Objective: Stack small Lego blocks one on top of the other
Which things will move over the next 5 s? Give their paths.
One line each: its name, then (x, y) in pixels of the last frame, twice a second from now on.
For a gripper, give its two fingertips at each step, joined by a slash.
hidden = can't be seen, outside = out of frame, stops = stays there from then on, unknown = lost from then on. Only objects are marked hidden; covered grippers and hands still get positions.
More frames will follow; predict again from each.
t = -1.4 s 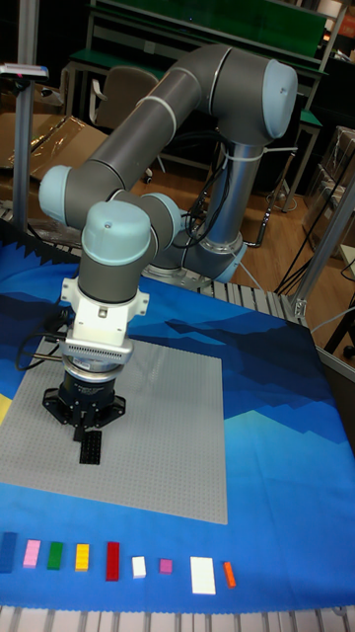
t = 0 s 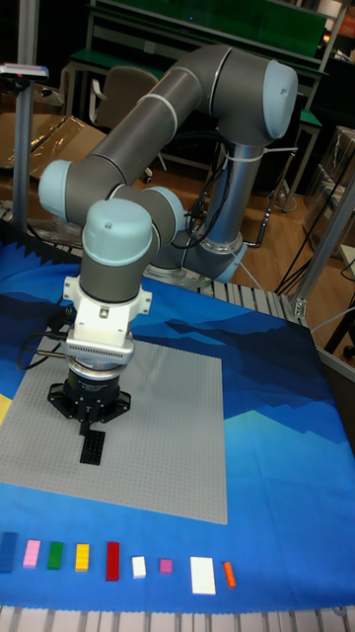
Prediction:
black two-finger gripper: (81, 434)/(86, 435) (81, 434)/(86, 435) (81, 434)/(86, 435) (81, 433)/(86, 434) (82, 432)/(87, 433) (79, 434)/(84, 435) (77, 441)/(82, 443) (75, 449)/(80, 450) (73, 455)/(78, 456) (74, 457)/(79, 458) (79, 453)/(84, 454)

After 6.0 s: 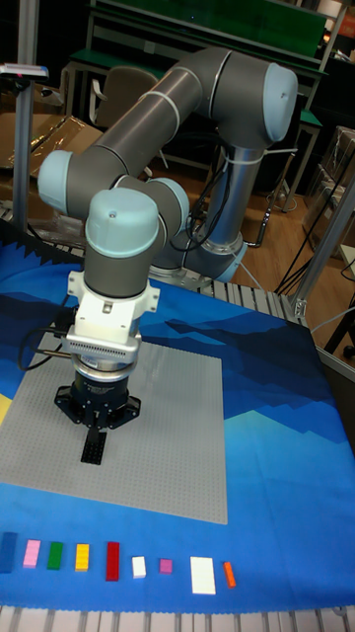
black two-finger gripper: (90, 442)/(95, 442) (90, 442)/(95, 442) (90, 445)/(95, 446) (92, 451)/(97, 452) (92, 451)/(97, 452) (92, 451)/(97, 452) (92, 450)/(97, 451) (93, 450)/(98, 450) (93, 451)/(98, 451) (92, 452)/(97, 453) (92, 454)/(97, 454)

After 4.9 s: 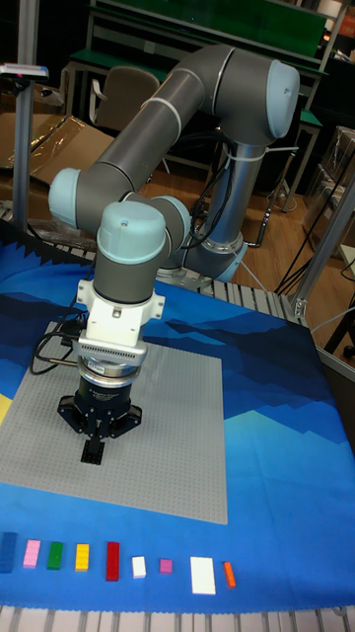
black two-finger gripper: (92, 453)/(97, 454) (92, 456)/(97, 456) (92, 459)/(97, 459) (92, 459)/(97, 460) (92, 459)/(97, 460) (92, 459)/(97, 460) (91, 458)/(96, 459) (89, 457)/(94, 458) (88, 456)/(93, 456) (88, 458)/(93, 458) (88, 460)/(93, 460)

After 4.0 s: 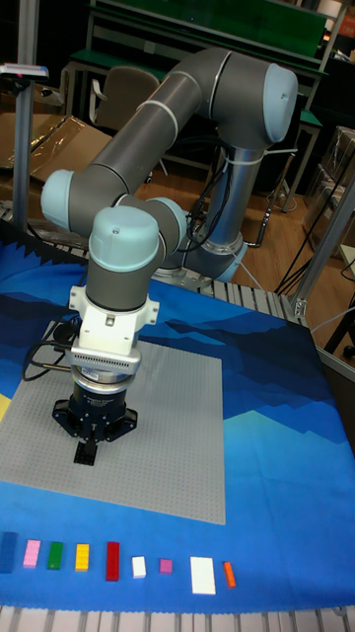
black Lego plate: (87, 448) (87, 449) (87, 449) (87, 450) (87, 450) (84, 450) (82, 449) (82, 451) (82, 452) (82, 454) (81, 456)
black two-finger gripper: (88, 456)/(93, 456) (88, 458)/(93, 458) (88, 460)/(93, 460) (88, 461)/(93, 462) (88, 461)/(93, 462) (85, 461)/(90, 461) (83, 460)/(88, 461) (83, 462)/(88, 463) (83, 462)/(88, 463) (82, 461)/(87, 462) (81, 460)/(86, 461)

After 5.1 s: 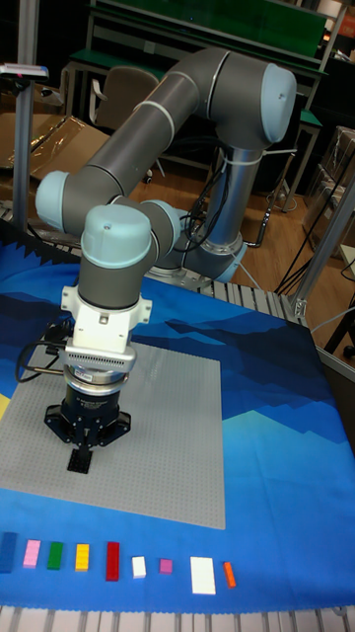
black two-finger gripper: (80, 460)/(85, 460) (82, 459)/(87, 460) (84, 458)/(89, 459) (85, 457)/(90, 458) (84, 456)/(89, 456) (80, 451)/(85, 451) (76, 450)/(81, 451) (72, 451)/(77, 451) (69, 451)/(74, 452) (73, 451)/(78, 452) (78, 451)/(83, 452)

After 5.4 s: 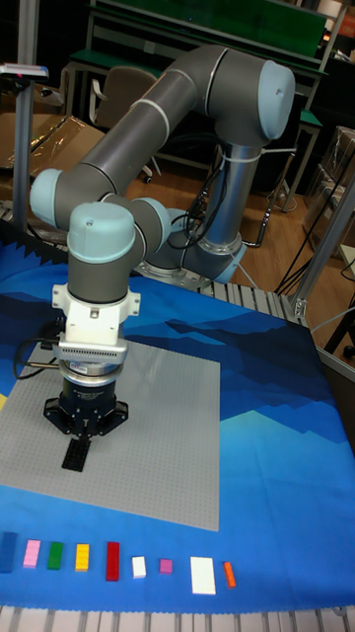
black Lego plate: (77, 454) (73, 451) (69, 449) (69, 449) (69, 449) (69, 449) (69, 449) (69, 449) (69, 449) (69, 449) hidden
black two-finger gripper: (81, 451)/(86, 452) (76, 443)/(81, 443) (70, 435)/(75, 435) (71, 447)/(76, 447) (71, 458)/(77, 459) (73, 468)/(79, 469) (82, 471)/(88, 472) (92, 474)/(97, 475) (89, 475)/(95, 477) (84, 476)/(89, 477) (74, 480)/(80, 481)

